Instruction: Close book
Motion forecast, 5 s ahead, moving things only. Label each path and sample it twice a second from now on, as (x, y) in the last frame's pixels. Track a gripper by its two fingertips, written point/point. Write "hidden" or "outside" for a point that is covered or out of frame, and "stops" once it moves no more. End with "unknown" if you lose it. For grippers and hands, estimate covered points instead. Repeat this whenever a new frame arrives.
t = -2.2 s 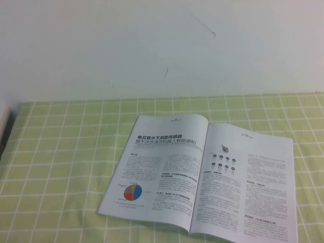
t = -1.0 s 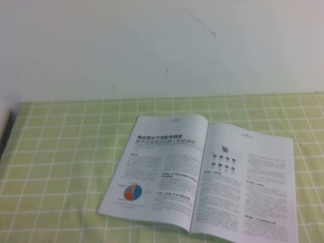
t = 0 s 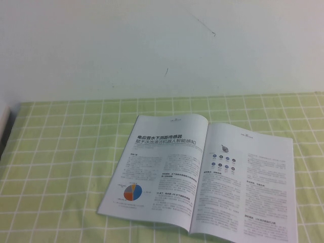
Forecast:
magazine: (202, 178) (202, 178) (202, 178) (202, 178) (200, 178) (199, 177) (199, 177) (201, 177) (211, 178) (221, 179) (227, 179)
left gripper: outside outside outside (94, 167)/(97, 181) (131, 153)/(129, 160) (138, 152)/(136, 159) (138, 154)/(136, 160) (140, 155)/(138, 161) (168, 155)/(166, 162) (196, 156)/(194, 163) (195, 148)/(193, 156)
right gripper: outside outside outside (257, 181)/(269, 200) (224, 187)/(232, 200) (222, 189)/(229, 200) (222, 189)/(229, 200) (224, 184)/(231, 196) (237, 160)/(243, 174) (250, 136)/(255, 153) (262, 154)/(266, 170)

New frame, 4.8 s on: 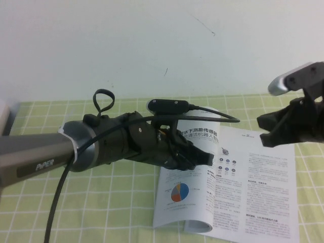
magazine: (227, 179) (227, 179) (234, 181) (252, 182) (253, 184) stops
left gripper: (213, 156)/(211, 164) (168, 136)/(167, 144) (202, 175)/(200, 182) (249, 158)/(241, 170) (159, 160)/(156, 198) (69, 163)/(71, 226) (44, 175)/(39, 241) outside outside outside outside
right gripper: (258, 121)/(262, 140) (268, 203)/(273, 215) (267, 211)/(273, 218) (310, 203)/(319, 210) outside outside outside outside outside outside outside

